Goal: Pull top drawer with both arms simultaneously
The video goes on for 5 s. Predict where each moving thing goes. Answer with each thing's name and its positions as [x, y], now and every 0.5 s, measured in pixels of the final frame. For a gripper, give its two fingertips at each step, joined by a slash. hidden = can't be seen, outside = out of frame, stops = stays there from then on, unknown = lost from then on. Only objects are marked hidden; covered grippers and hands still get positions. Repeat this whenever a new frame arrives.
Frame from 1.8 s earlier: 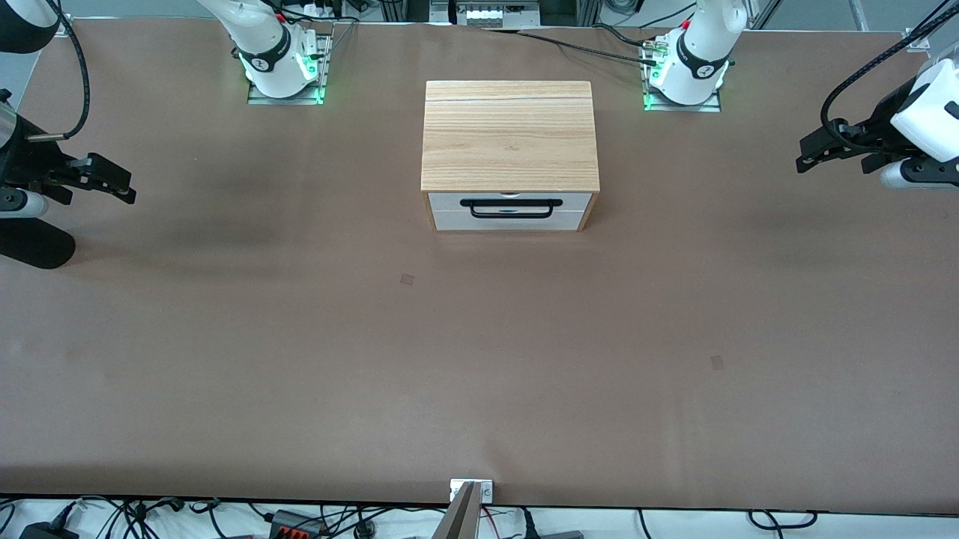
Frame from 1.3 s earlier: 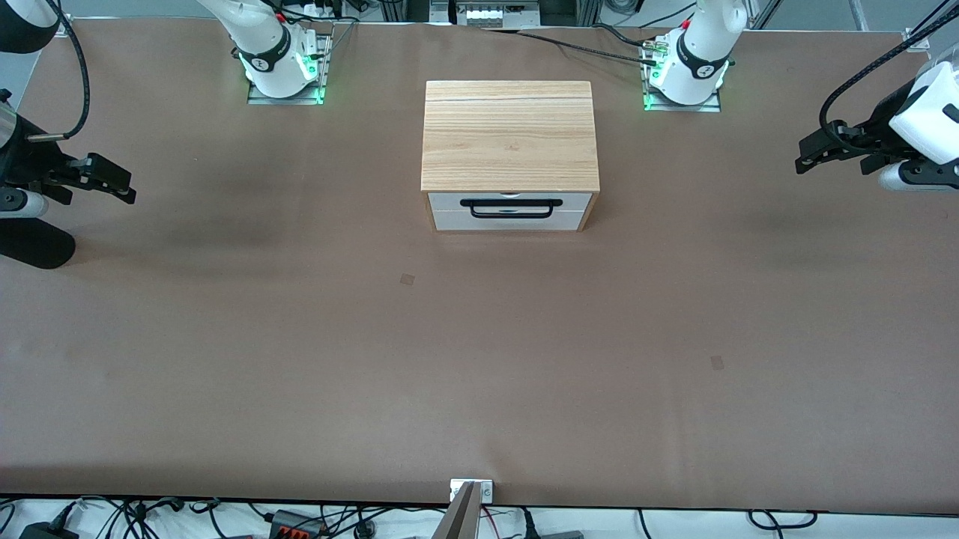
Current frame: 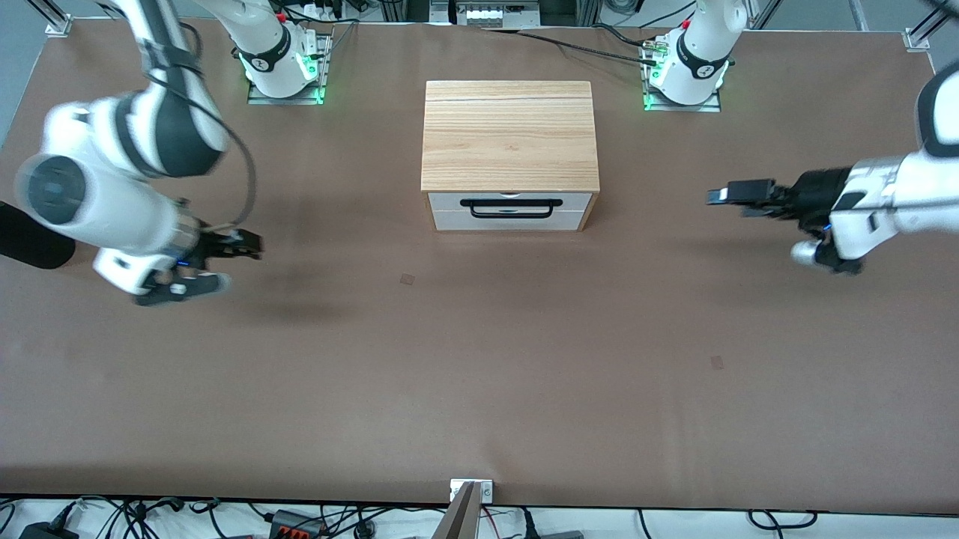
robot's left gripper: [709, 197]/[740, 209] [658, 230]/[665, 253] [612, 229]/[602, 243] [583, 215]/[570, 226] [555, 211]/[546, 223] [548, 211]/[542, 220] [543, 209]/[539, 216] stops
robot's right gripper: [202, 264]/[250, 255] [263, 275]/[307, 261] [344, 255]/[377, 240] [409, 253]/[421, 235] [443, 237]/[442, 223] [473, 221]/[473, 207] [481, 217]/[482, 207] [484, 215]/[485, 206] [488, 214]/[490, 207] stops

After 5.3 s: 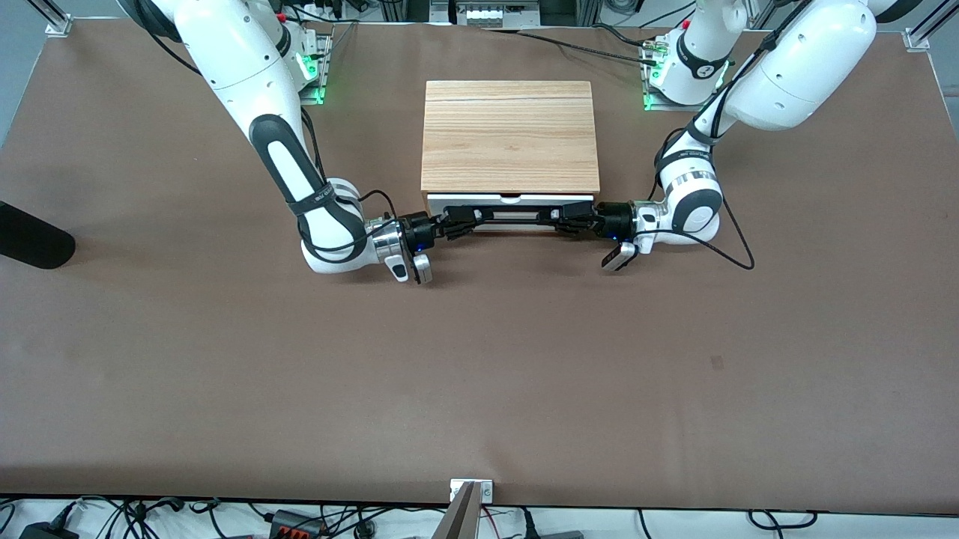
white-fronted wooden drawer with black handle: [509, 157] [511, 170] [511, 182] [512, 193] [512, 201] stops
robot's left gripper: [537, 217]/[535, 220] [539, 229]/[538, 232] [540, 242]/[538, 245] [541, 254]/[539, 257] [541, 263]/[540, 266] [548, 266]/[544, 275] [561, 270]/[553, 285] [573, 281]/[562, 291] [613, 290]/[607, 301] [690, 267]/[706, 286] [821, 204]/[869, 221]
robot's right gripper: [491, 216]/[492, 213] [493, 229]/[494, 226] [494, 242]/[494, 239] [494, 254]/[495, 251] [494, 265]/[494, 262] [477, 283]/[480, 270] [475, 290]/[479, 275] [439, 300]/[455, 285] [321, 280]/[349, 262] [211, 268]/[253, 257] [137, 256]/[187, 254]

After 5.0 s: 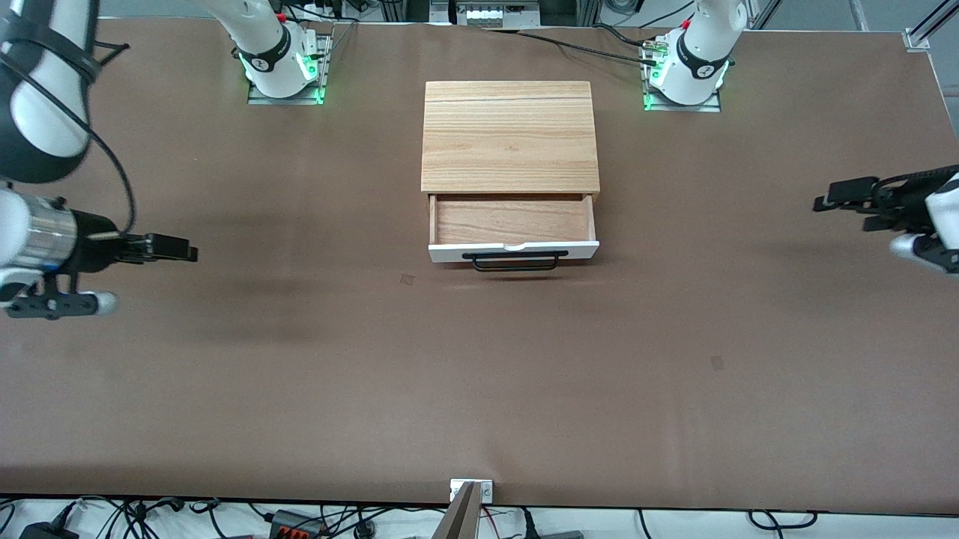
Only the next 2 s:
robot's left gripper: [817, 205]/[863, 224] [839, 210]/[896, 223] [822, 177]/[881, 189] [797, 167]/[856, 179] [803, 167]/[862, 179]
robot's right gripper: [141, 257]/[191, 254] [54, 234]/[115, 233] [49, 234]/[111, 235] [68, 204]/[126, 204] [70, 202]/[128, 202]

